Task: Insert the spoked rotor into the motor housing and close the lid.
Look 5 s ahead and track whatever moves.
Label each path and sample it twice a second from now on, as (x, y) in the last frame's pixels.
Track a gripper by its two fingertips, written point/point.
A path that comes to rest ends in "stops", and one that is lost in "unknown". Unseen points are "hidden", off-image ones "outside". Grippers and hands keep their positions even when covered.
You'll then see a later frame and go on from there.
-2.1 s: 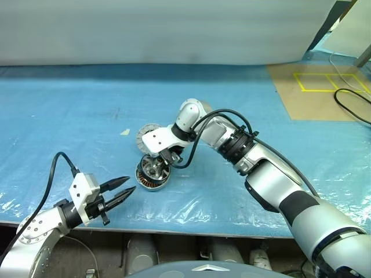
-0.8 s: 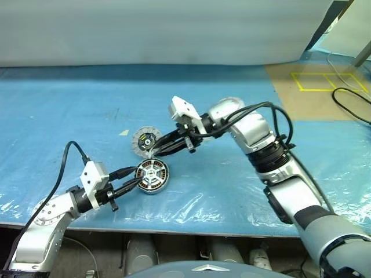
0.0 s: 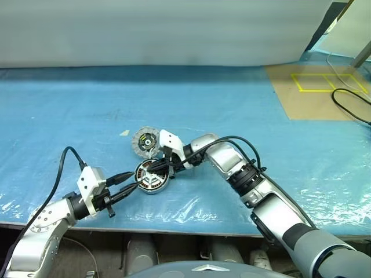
round silver lid: (147, 142) (149, 142) (151, 145) (157, 147) (157, 146) (156, 145) (159, 144) (162, 144) (165, 146) (166, 151) (166, 170)
left gripper: (135, 173)/(141, 182) (137, 171)/(143, 180) (139, 171)/(143, 181) (139, 170)/(144, 180) (132, 165)/(138, 175) (123, 154)/(130, 162) (139, 143)/(142, 149) (154, 132)/(154, 136) (164, 132)/(163, 136) (173, 141)/(173, 144) (177, 157)/(177, 159)
right gripper: (147, 168)/(148, 171) (149, 164)/(150, 166) (149, 158)/(150, 160) (148, 153)/(149, 155) (168, 139)/(169, 141) (183, 130)/(183, 132) (171, 147)/(172, 149) (160, 164)/(161, 166) (165, 169)/(165, 171) (185, 164)/(185, 167) (211, 157)/(211, 159)

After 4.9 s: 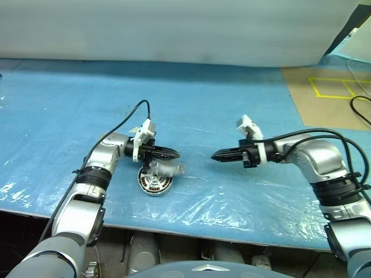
round motor housing: (155, 178) (155, 178) (152, 180) (151, 180) (150, 180) (150, 180) (150, 180) (150, 180) (149, 177) (149, 177) (146, 176)
round silver lid: (167, 169) (163, 177) (160, 178) (158, 178) (158, 178) (157, 180) (157, 180) (158, 180) (156, 177) (156, 177) (147, 173)
left gripper: (179, 153)/(180, 156) (169, 170)/(168, 172) (150, 159)/(151, 161) (139, 181)/(140, 184) (139, 182)/(140, 185) (139, 180)/(140, 182) (136, 181)/(137, 183) (139, 185)/(140, 187) (140, 184)/(141, 186) (140, 182)/(141, 184) (128, 176)/(130, 178)
right gripper: (212, 156)/(212, 158) (209, 160)/(209, 163) (180, 157)/(180, 175) (157, 164)/(160, 190) (157, 163)/(157, 181) (155, 167)/(157, 169) (158, 160)/(159, 180) (157, 162)/(157, 188) (154, 164)/(155, 186) (154, 164)/(155, 186) (146, 159)/(144, 181)

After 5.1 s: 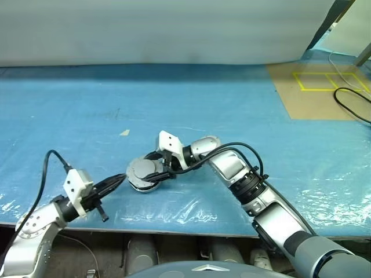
left gripper: (125, 174)/(126, 177) (120, 175)/(121, 178) (123, 174)/(125, 176) (126, 173)/(127, 175) (129, 172)/(130, 174) (128, 177)/(129, 179) (124, 184)/(125, 186) (121, 188)/(123, 190) (122, 185)/(124, 188) stops

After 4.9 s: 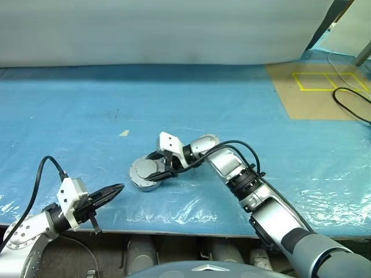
left gripper: (123, 184)/(125, 186) (125, 183)/(126, 185) (124, 184)/(125, 186) (125, 184)/(126, 186) (125, 181)/(126, 183) (126, 180)/(127, 183) (128, 180)/(129, 182) (129, 179)/(130, 182) (127, 182)/(128, 184) (124, 185)/(125, 188) (123, 185)/(124, 188)

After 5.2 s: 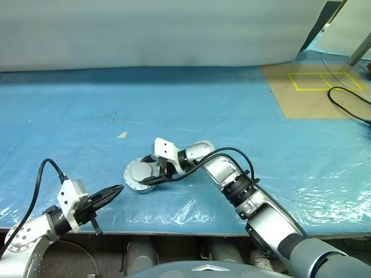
round motor housing: (141, 177) (142, 173) (143, 169) (144, 166) (142, 166) (142, 164) (143, 164) (143, 165) (143, 166) (144, 169) (145, 170)
round silver lid: (141, 174) (143, 171) (145, 167) (147, 163) (143, 162) (141, 160) (143, 161) (143, 162) (143, 163) (145, 165) (146, 167)
left gripper: (123, 185)/(124, 188) (123, 183)/(124, 186) (122, 181)/(124, 183) (122, 178)/(124, 180) (123, 176)/(124, 178) (124, 175)/(125, 177) (125, 175)/(126, 177) stops
right gripper: (140, 161)/(139, 182) (143, 158)/(140, 179) (146, 154)/(142, 174) (148, 150)/(142, 170) (145, 149)/(138, 168) (143, 148)/(136, 167) (144, 149)/(138, 168) (144, 150)/(139, 169) (144, 150)/(139, 170) (145, 153)/(141, 174) (146, 154)/(142, 174)

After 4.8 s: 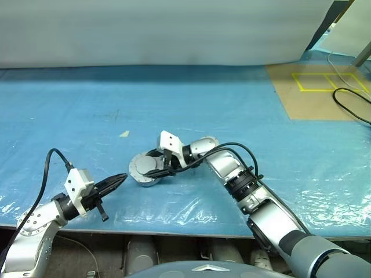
round motor housing: (146, 170) (145, 170) (146, 173) (146, 172) (146, 172) (148, 173) (151, 173) (153, 173) stops
round silver lid: (146, 167) (145, 166) (146, 169) (146, 169) (146, 169) (148, 169) (151, 170) (154, 170) stops
left gripper: (127, 174)/(128, 176) (128, 175)/(129, 177) (129, 175)/(130, 177) (129, 175)/(130, 177) (130, 174)/(131, 176) (133, 173)/(134, 175) (137, 173)/(138, 175) (148, 168)/(149, 170) (150, 164)/(151, 167) stops
right gripper: (146, 154)/(143, 175) (146, 153)/(141, 173) (146, 156)/(143, 176) (146, 155)/(142, 176) (146, 155)/(143, 176) (147, 157)/(146, 177) (150, 157)/(149, 178) (151, 158)/(151, 178) (152, 158)/(151, 178) (153, 156)/(151, 179) (164, 146)/(160, 166)

